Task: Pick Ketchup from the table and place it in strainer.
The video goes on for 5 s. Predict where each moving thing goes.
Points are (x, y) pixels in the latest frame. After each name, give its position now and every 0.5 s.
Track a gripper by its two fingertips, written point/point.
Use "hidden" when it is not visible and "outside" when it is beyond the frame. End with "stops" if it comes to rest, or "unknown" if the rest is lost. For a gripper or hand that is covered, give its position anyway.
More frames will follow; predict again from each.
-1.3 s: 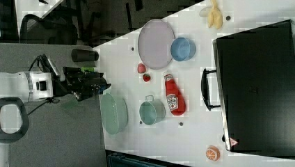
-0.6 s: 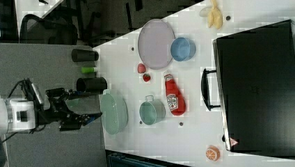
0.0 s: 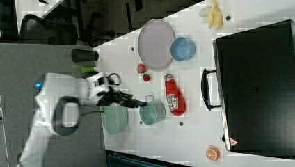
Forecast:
red ketchup bottle: (174, 96) (174, 96) (174, 96) (174, 95) (172, 93) (143, 91) (101, 90) (90, 105) (105, 114) (113, 118) (113, 118)
black robot gripper: (133, 96)/(147, 104) (147, 95)/(159, 101) (162, 93)/(171, 98) (171, 93)/(178, 96) (173, 94)/(178, 96) (145, 95)/(150, 97) (104, 96)/(109, 98) (93, 110)/(97, 111) (101, 119)/(104, 120) (108, 117)/(112, 122) (110, 107)/(117, 119)

